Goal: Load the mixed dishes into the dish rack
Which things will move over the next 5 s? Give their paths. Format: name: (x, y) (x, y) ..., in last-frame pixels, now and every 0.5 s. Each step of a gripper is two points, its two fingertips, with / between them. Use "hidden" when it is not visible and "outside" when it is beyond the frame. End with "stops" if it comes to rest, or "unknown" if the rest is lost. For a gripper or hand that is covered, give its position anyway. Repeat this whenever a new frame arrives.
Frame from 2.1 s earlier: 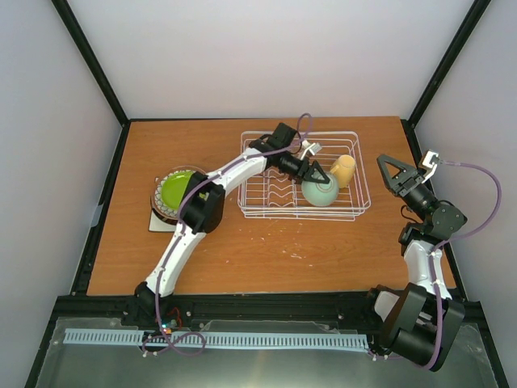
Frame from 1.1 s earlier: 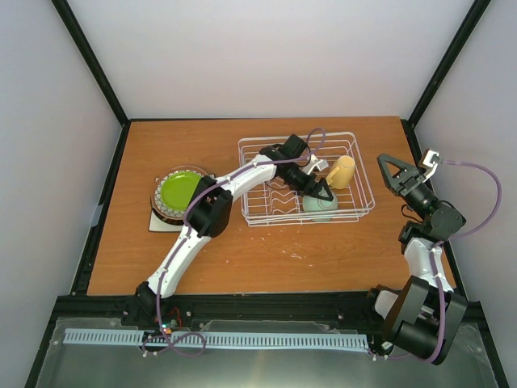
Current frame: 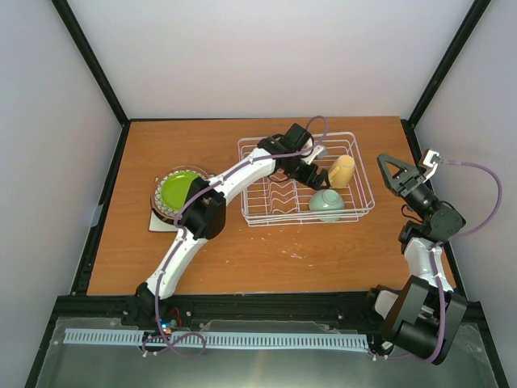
pale green bowl: (327, 205) (338, 202) (343, 201) stops
lime green plate: (183, 190) (183, 190) (183, 190) (183, 190) (183, 190) (183, 190) (185, 191) (189, 190) (192, 171) (225, 149) (241, 154)
robot's left gripper: (308, 179)/(329, 187) (256, 97)/(287, 109) (142, 166)/(164, 159) (151, 189)/(164, 184) (157, 198)/(168, 194) (157, 201)/(167, 197) (162, 204)/(172, 200) (170, 200)/(171, 200) (167, 171)/(168, 170) (210, 154)/(210, 154) (227, 156)/(228, 156)
robot's right gripper: (381, 156)/(379, 157) (379, 161)/(378, 159) (368, 155)/(372, 152) (360, 178)/(372, 177) (356, 182)/(367, 180) (354, 183)/(365, 180) (354, 183)/(364, 180) (353, 182)/(364, 179) (348, 179)/(356, 175) (313, 184)/(315, 177) (274, 182)/(283, 177)

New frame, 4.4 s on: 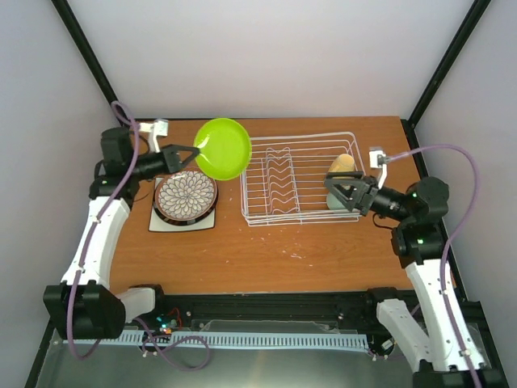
lime green plate: (222, 149) (239, 153) (254, 158) (266, 151) (278, 145) (278, 143) (277, 140) (277, 141) (276, 145) (276, 151) (280, 158)
robot's left gripper: (198, 151)/(199, 151) (227, 155)/(227, 155) (229, 156)/(229, 156) (238, 161)/(242, 162) (194, 142)/(223, 145) (173, 154)/(204, 155) (172, 155)/(203, 155) (174, 156)/(203, 156) stops
robot's right gripper: (325, 181)/(327, 175) (276, 184)/(284, 178) (269, 171)/(278, 164) (273, 163)/(274, 162) (294, 144)/(297, 142) (286, 147)/(287, 144) (283, 138)/(284, 136) (287, 135)/(287, 133) (283, 143)/(283, 141) (281, 146)/(282, 144) (283, 155)/(284, 146)

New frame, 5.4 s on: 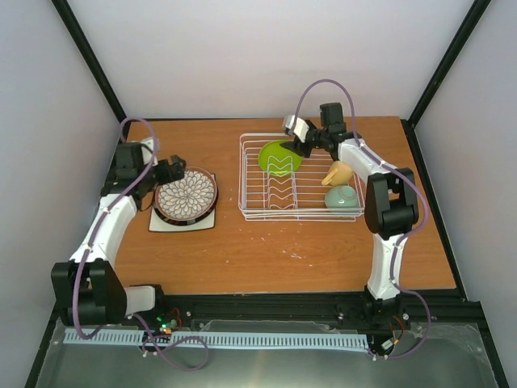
floral patterned plate: (187, 194) (187, 194) (187, 194) (187, 194) (188, 193) (189, 191) (189, 174) (197, 154) (199, 154) (198, 150) (197, 147)
robot's left gripper: (159, 171)/(185, 163) (153, 197)/(170, 181) (155, 201)/(169, 189) (157, 210)/(171, 198) (166, 207)/(170, 203) (167, 203)/(168, 202) (159, 182)/(160, 182) (171, 162)/(172, 162) (171, 163)/(172, 162) (168, 157)/(169, 156) (167, 154)/(168, 154)
robot's right gripper: (281, 145)/(285, 132) (293, 91)/(299, 83) (301, 128)/(307, 123) (308, 131)/(315, 125) (309, 136)/(316, 129) (308, 136)/(316, 129) (291, 142)/(297, 133) (240, 175)/(239, 169) (224, 165)/(222, 160) (233, 171)/(232, 163) (235, 161)/(236, 153)

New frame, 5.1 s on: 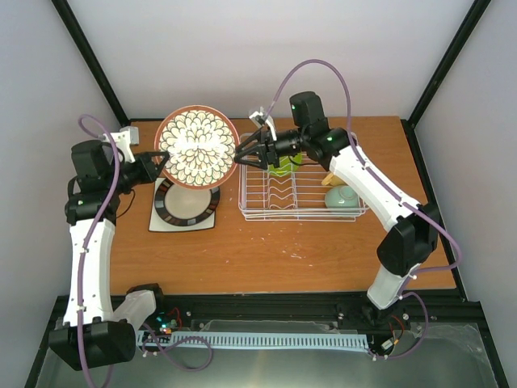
floral patterned plate: (197, 147) (197, 144) (198, 145) (199, 140) (199, 153) (217, 148) (244, 143) (272, 144) (279, 146) (277, 152) (276, 159)
robot's left gripper: (167, 155)/(168, 154) (166, 151)/(167, 151) (168, 153)/(168, 153) (168, 151)/(169, 150) (169, 152)/(175, 151) (161, 150)/(181, 148) (146, 148)/(171, 147) (149, 156)/(174, 153) (149, 160)/(175, 156) stops
robot's right gripper: (235, 160)/(237, 151) (244, 152)/(246, 144) (237, 144)/(238, 137) (221, 128)/(222, 128) (218, 137)/(219, 137) (228, 140)/(228, 139) (286, 121)/(288, 119) (296, 134)/(297, 132) (295, 132)/(296, 130) (292, 139)/(292, 137) (289, 147)/(290, 145)

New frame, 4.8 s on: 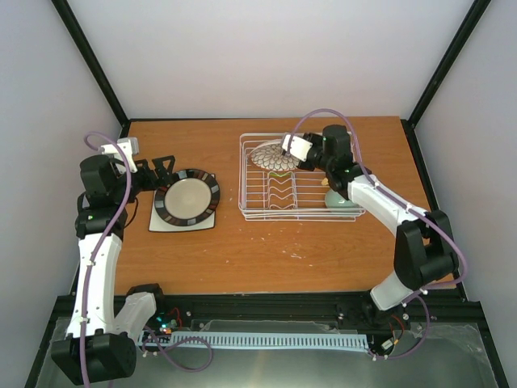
floral patterned plate: (276, 156) (276, 163) (279, 167) stops
robot's left gripper: (147, 161)/(173, 158) (149, 165)/(175, 161) (149, 164)/(175, 161) (150, 166)/(176, 162) (147, 185)/(167, 171) (149, 212)/(161, 195) (157, 222)/(166, 206) (163, 217)/(168, 203) (166, 215)/(167, 211) (168, 212)/(168, 211) (163, 208)/(164, 207)
robot's right gripper: (290, 142)/(291, 140) (289, 149)/(289, 147) (288, 151)/(290, 147) (285, 151)/(291, 140) (300, 112)/(320, 96) (312, 158)/(328, 148) (319, 167)/(335, 156) (317, 167)/(333, 156) (315, 166)/(330, 155) (315, 166)/(331, 155) (309, 167)/(322, 155)

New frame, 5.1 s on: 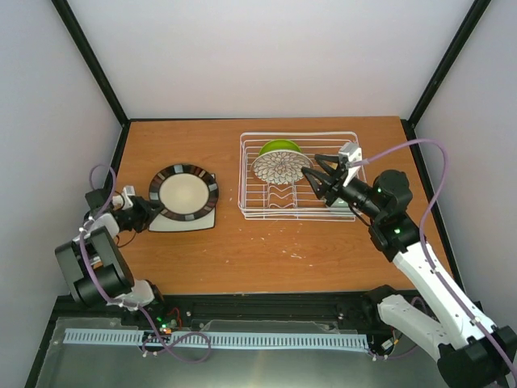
cream plate with dark striped rim: (183, 192) (184, 161) (191, 153) (195, 154) (195, 153) (203, 152) (228, 148) (269, 152) (281, 167) (281, 171) (280, 175)
robot's left gripper: (162, 206)/(163, 205) (155, 177)/(155, 177) (162, 168)/(162, 168) (164, 170)/(165, 170) (162, 167)/(163, 167) (158, 165)/(165, 166) (140, 164)/(162, 162) (134, 172)/(157, 166) (136, 177)/(159, 170) stops
robot's right gripper: (303, 168)/(315, 156) (274, 165)/(279, 154) (257, 160)/(257, 154) (242, 154)/(242, 148) (219, 147)/(219, 147) (216, 153)/(217, 152) (253, 134)/(254, 133) (294, 143)/(295, 141) (302, 160)/(303, 158) (298, 161)/(299, 159) (297, 171)/(298, 169)

